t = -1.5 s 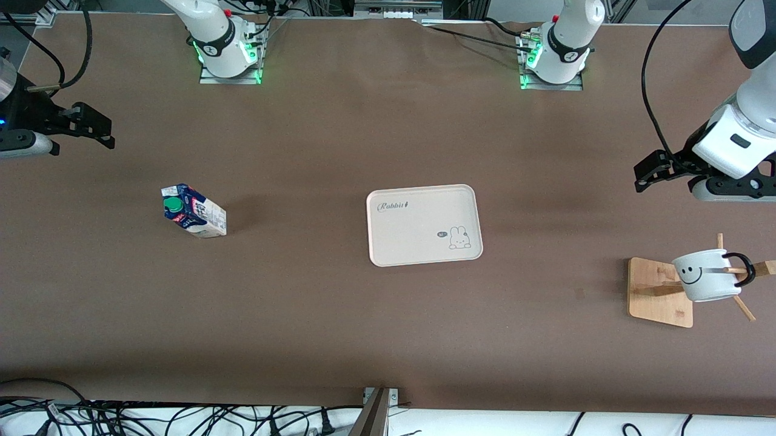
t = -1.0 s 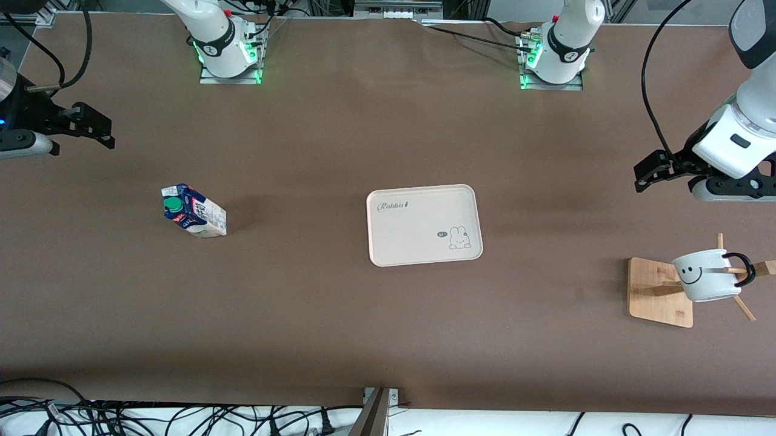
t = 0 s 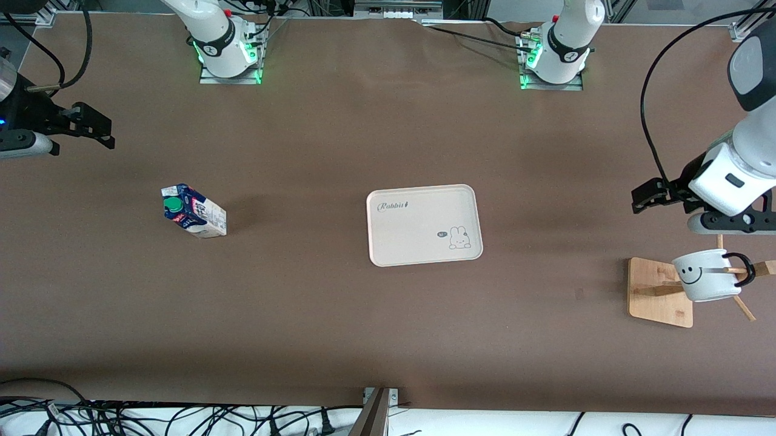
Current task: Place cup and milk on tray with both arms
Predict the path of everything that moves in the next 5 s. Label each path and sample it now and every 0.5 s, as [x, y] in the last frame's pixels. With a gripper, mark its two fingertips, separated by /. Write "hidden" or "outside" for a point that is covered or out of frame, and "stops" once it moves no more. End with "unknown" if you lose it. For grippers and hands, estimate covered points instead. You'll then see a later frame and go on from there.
white smiley cup: [708, 275] [708, 275] [708, 275] [708, 275] [708, 275] [708, 275] [708, 277] [708, 279] [710, 284] [695, 281] [666, 254]
robot's left gripper: [635, 209]/[682, 209] [641, 233]/[685, 225] [651, 234]/[683, 219] [675, 244]/[700, 228] [680, 267]/[695, 252] [685, 270]/[693, 262] [686, 270]/[690, 266] [684, 271]/[687, 269] [683, 271]/[684, 270] [667, 265]/[668, 264] [644, 246]/[646, 245]
robot's right gripper: [60, 151]/[111, 145] [60, 151]/[110, 145] [60, 151]/[111, 145] [60, 151]/[111, 145] [60, 151]/[111, 145] [60, 151]/[111, 145] [61, 153]/[111, 147] [107, 177]/[150, 170] [141, 200]/[179, 194] [161, 203]/[191, 198] [173, 204]/[188, 201]

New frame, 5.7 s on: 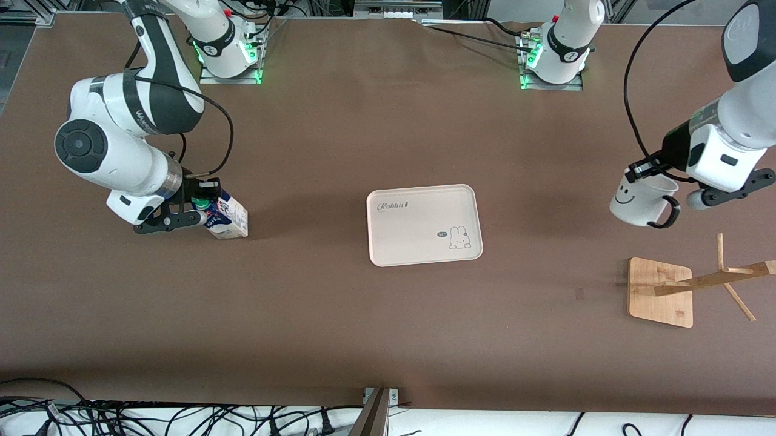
blue and white milk carton: [222, 213] [291, 204] [351, 208] [387, 211] stops
white smiley cup: [641, 200] [618, 193] [615, 183] [614, 177] [615, 178] [613, 178] [590, 179] [513, 204] [458, 220] stops
robot's left gripper: [629, 179]/[631, 178] [607, 169]/[610, 168] [606, 153]/[608, 152] [607, 154]/[610, 153] [609, 155]/[611, 155] [610, 154]/[613, 153] [589, 161]/[591, 161] [481, 194]/[483, 193] [439, 218]/[440, 217] [439, 228]/[452, 217] [480, 232]/[515, 214]
robot's right gripper: [199, 200]/[214, 198] [274, 189]/[289, 187] [359, 187]/[373, 186] [375, 197]/[390, 196] [369, 201]/[393, 198] [319, 196]/[359, 197] [167, 185]/[212, 185] [109, 140]/[152, 136] [83, 142]/[128, 138] [80, 146]/[126, 141] [75, 149]/[122, 145]

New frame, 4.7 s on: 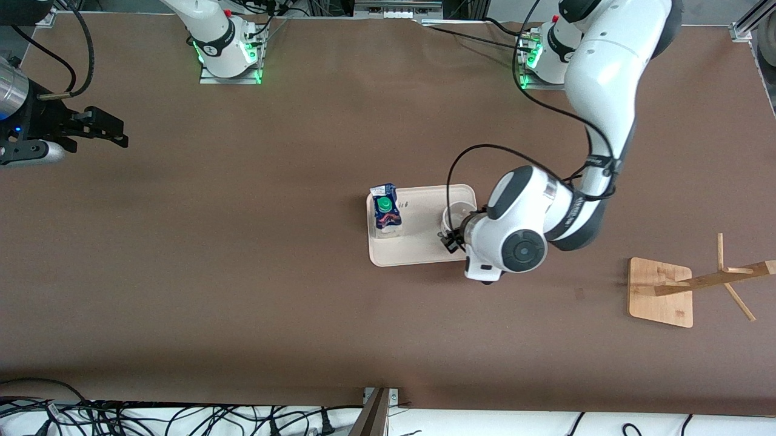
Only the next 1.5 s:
robot's left gripper: [450, 231]/[472, 214] [518, 224]/[560, 213] [624, 205]/[675, 204] [649, 212]/[699, 215]

